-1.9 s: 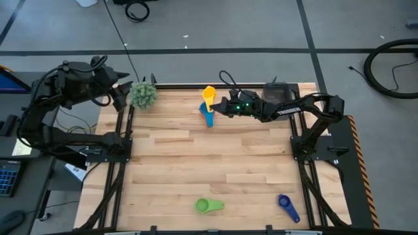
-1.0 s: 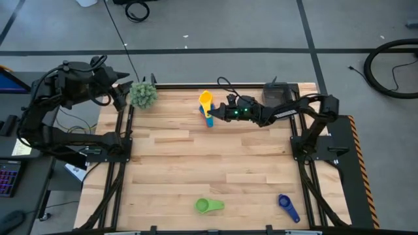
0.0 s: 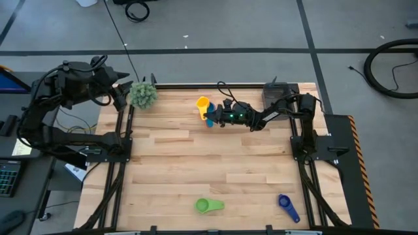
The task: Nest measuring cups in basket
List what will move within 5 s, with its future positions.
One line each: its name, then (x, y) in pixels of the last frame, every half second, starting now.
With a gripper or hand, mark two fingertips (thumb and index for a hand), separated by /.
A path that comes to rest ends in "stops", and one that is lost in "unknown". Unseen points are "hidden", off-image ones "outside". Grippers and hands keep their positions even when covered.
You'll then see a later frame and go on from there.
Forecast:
robot's right gripper: (203, 114)/(203, 115) (206, 116)/(206, 116) (209, 119)/(209, 120) (208, 117)/(209, 119) (209, 117)/(209, 118) (210, 119)/(211, 121) (212, 117)/(213, 119) (214, 113)/(215, 115) (215, 113)/(216, 115) (218, 98)/(218, 99) (238, 81)/(237, 80)

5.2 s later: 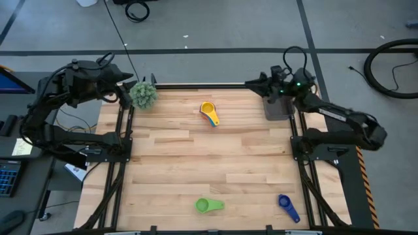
green measuring cup: (208, 206) (208, 206) (208, 206) (208, 206) (208, 206) (209, 206) (209, 207) (209, 207) (207, 202) (205, 190) (205, 163)
robot's left gripper: (134, 75)/(139, 81) (151, 85)/(155, 91) (160, 107)/(162, 113) (173, 135)/(174, 141) (192, 171)/(192, 178) (198, 191)/(198, 197) (206, 192)/(207, 198) (204, 197)/(205, 203) (203, 196)/(203, 200) (200, 188)/(200, 189) (200, 161)/(200, 162)
robot's right gripper: (246, 85)/(245, 82) (260, 91)/(261, 88) (275, 99)/(277, 95) (277, 103)/(278, 99) (279, 108)/(279, 103) (280, 109)/(279, 105) stops

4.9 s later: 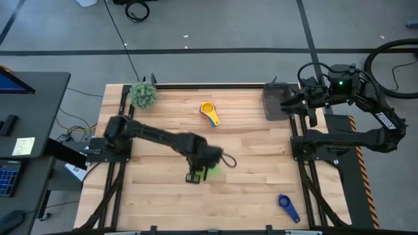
green measuring cup: (205, 172) (204, 129) (205, 102) stops
hand on the left: outside outside outside (199, 227)/(176, 219) (200, 225)/(178, 217) (202, 223)/(181, 215) (200, 221)/(178, 217) (199, 221)/(178, 217) (198, 220)/(177, 217) (196, 220)/(174, 220) (193, 221)/(170, 224)
robot's left gripper: (200, 168)/(200, 168) (198, 126)/(198, 126) (204, 96)/(204, 97) (207, 98)/(206, 99) (211, 101)/(211, 102) (211, 102)/(210, 102) (210, 100)/(209, 102) (209, 100)/(208, 101) (207, 100)/(206, 101) (205, 96)/(203, 100) (201, 90)/(199, 95)
robot's right gripper: (280, 110)/(279, 106) (279, 110)/(278, 105) (267, 103)/(268, 99) (258, 99)/(260, 96) (257, 96)/(259, 93) (258, 95)/(260, 92) (258, 95)/(260, 92) (258, 95)/(260, 92) (258, 95)/(260, 92) (258, 95)/(260, 92) (254, 89)/(257, 87)

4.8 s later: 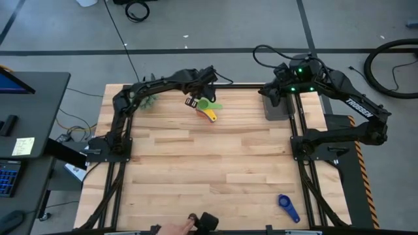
robot's left gripper: (203, 88)/(201, 92) (200, 105)/(201, 109) (193, 121)/(194, 123) (206, 120)/(206, 121) (205, 123)/(205, 123) (207, 124)/(207, 124) (207, 123)/(207, 123) (209, 123)/(209, 123) (210, 122)/(210, 122) stops
robot's right gripper: (257, 93)/(259, 90) (245, 93)/(246, 92) (229, 95)/(229, 95) (226, 96)/(226, 96) (224, 96)/(224, 96) (220, 97)/(221, 97) (218, 101)/(218, 101) stops

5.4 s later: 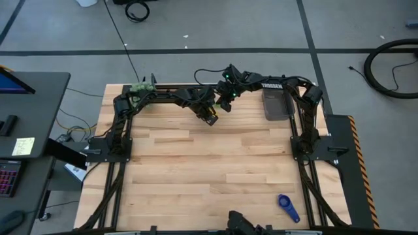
robot's left gripper: (210, 118)/(210, 118) (210, 118)/(210, 118) (210, 118)/(210, 118) (211, 115)/(211, 115) (209, 115)/(209, 115) (206, 116)/(206, 116) (206, 120)/(206, 120) (207, 133)/(207, 133) (211, 138)/(211, 138) stops
robot's right gripper: (216, 104)/(216, 104) (217, 95)/(217, 95) (217, 101)/(217, 101) (216, 107)/(216, 107) (218, 107)/(218, 107) (235, 97)/(235, 97) (271, 121)/(271, 121) (291, 154)/(291, 154) (297, 164)/(296, 160) (289, 183)/(287, 178) (287, 189)/(285, 184)

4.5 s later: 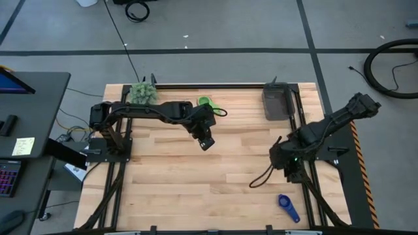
dark blue measuring cup: (288, 207) (288, 207) (288, 207) (288, 207) (288, 207) (288, 206) (281, 195) (263, 171) (246, 147) (233, 130) (222, 116)
robot's left gripper: (211, 141)/(211, 142) (211, 141)/(211, 141) (211, 141)/(211, 141) (211, 141)/(211, 141) (211, 141)/(211, 141) (211, 141)/(211, 141) (211, 140)/(211, 140) (207, 132)/(208, 133) (193, 112)/(193, 112) (185, 107)/(186, 107) (182, 99)/(182, 99)
robot's right gripper: (289, 183)/(287, 178) (287, 189)/(285, 184) (284, 194)/(283, 189) (286, 196)/(285, 191) (283, 198)/(282, 192) (282, 197)/(281, 194) (280, 195)/(279, 194) (267, 178)/(267, 178) (244, 140)/(244, 139) (217, 102)/(217, 102) (209, 95)/(209, 95)

